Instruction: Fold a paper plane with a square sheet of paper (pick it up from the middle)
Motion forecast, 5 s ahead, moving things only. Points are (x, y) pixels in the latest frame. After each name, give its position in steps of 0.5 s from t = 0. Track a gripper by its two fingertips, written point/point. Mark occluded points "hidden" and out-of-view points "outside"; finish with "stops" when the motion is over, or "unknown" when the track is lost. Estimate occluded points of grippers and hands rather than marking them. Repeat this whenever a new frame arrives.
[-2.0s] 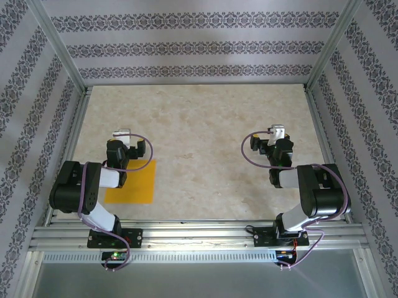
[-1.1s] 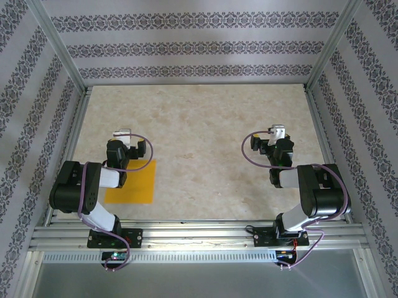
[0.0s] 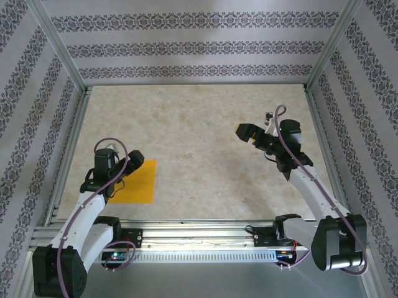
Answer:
orange square paper sheet: (130, 181) (130, 181) (136, 179) (161, 170) (167, 169) (169, 168) (179, 167) (183, 166) stops
robot's left gripper: (124, 167)/(140, 156) (127, 179)/(143, 168) (139, 180)/(156, 171) (174, 170)/(191, 162) (179, 149)/(199, 146) (168, 167)/(187, 169) (179, 170)/(198, 169) (184, 152)/(204, 154) (175, 152)/(193, 157) (178, 159)/(195, 161) (175, 161)/(192, 163)
robot's right gripper: (237, 127)/(249, 134) (220, 146)/(234, 151) (220, 151)/(234, 157) (222, 159)/(236, 166) (224, 157)/(238, 164) (218, 162)/(233, 168) (223, 157)/(237, 164) (227, 158)/(240, 165) (219, 160)/(235, 163) (221, 164)/(239, 168) (220, 167)/(238, 172)

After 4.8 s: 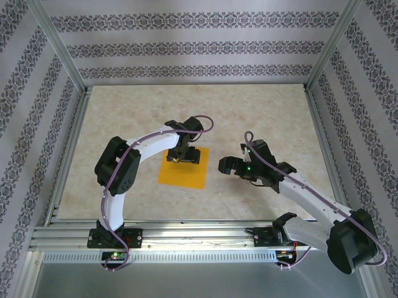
orange square paper sheet: (183, 166) (183, 166) (183, 166) (183, 166) (183, 166) (183, 166) (184, 166) (186, 165) (192, 163) (210, 156) (213, 159)
robot's left gripper: (176, 161)/(193, 162) (174, 161)/(191, 163) (174, 158)/(191, 160) (178, 158)/(195, 159) (176, 162)/(194, 164) (175, 166)/(193, 169) (176, 166)/(193, 169) (179, 166)/(191, 168) (186, 161)/(193, 162) (206, 153)/(212, 152) (207, 161)/(212, 158)
robot's right gripper: (221, 166)/(238, 171) (220, 168)/(238, 173) (220, 167)/(238, 172) (220, 167)/(238, 172) (221, 166)/(238, 171) (221, 168)/(239, 174) (222, 168)/(239, 174) (222, 167)/(240, 173) (229, 166)/(248, 172) (240, 153)/(258, 161) (236, 151)/(249, 159)

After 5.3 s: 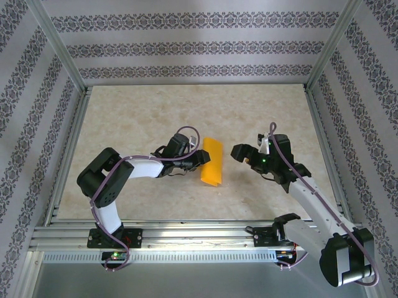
orange square paper sheet: (211, 161) (208, 163) (205, 163) (202, 163) stops
robot's left gripper: (205, 163)/(210, 159) (201, 165)/(207, 162) (194, 166)/(204, 163) (188, 166)/(199, 163) stops
robot's right gripper: (232, 152)/(245, 160) (225, 152)/(238, 159) (223, 153)/(236, 161) (221, 153)/(233, 161) (222, 154)/(234, 162) (222, 154)/(234, 162) (222, 155)/(233, 163) (221, 156)/(233, 164) (220, 158)/(231, 165) (217, 163)/(228, 169) (220, 163)/(221, 163)

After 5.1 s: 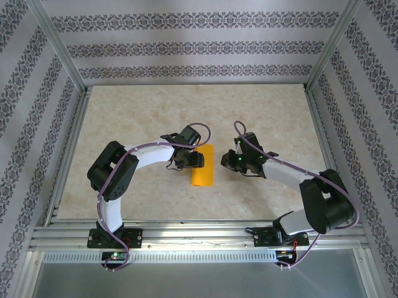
robot's left gripper: (189, 166)/(200, 165) (189, 166)/(200, 166) (189, 166)/(200, 166) (189, 166)/(200, 165) (189, 166)/(200, 166) (189, 166)/(200, 166) (189, 166)/(201, 166) (189, 166)/(201, 166) (189, 166)/(201, 166) (187, 167)/(200, 167) (200, 159)/(200, 159)
robot's right gripper: (222, 162)/(223, 162) (223, 162)/(224, 163) (215, 161)/(215, 161) (216, 159)/(216, 159) (218, 158)/(218, 158) (217, 160)/(218, 160) (217, 160)/(217, 160) (209, 162)/(209, 162) stops

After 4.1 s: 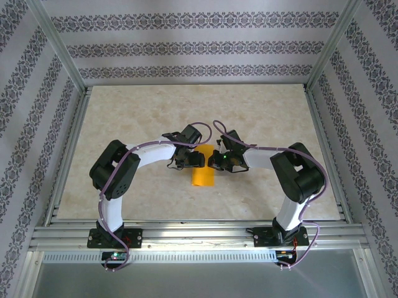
robot's left gripper: (189, 166)/(201, 166) (187, 163)/(199, 162) (201, 161)/(201, 161) (197, 169)/(197, 169) (197, 168)/(197, 168) (196, 176)/(196, 176) (197, 173)/(197, 173) (195, 182)/(196, 182) (199, 173)/(200, 172) (198, 185)/(200, 185) (196, 192)/(197, 191)

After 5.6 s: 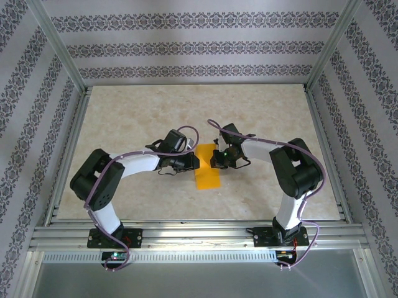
robot's left gripper: (197, 167)/(199, 166) (198, 168)/(199, 167) (200, 161)/(201, 161) (199, 160)/(199, 160) (198, 161)/(198, 161) (195, 156)/(195, 156) (195, 156)/(195, 156) (198, 151)/(198, 151) (194, 150)/(194, 150) (192, 148)/(192, 148) (189, 141)/(189, 141)

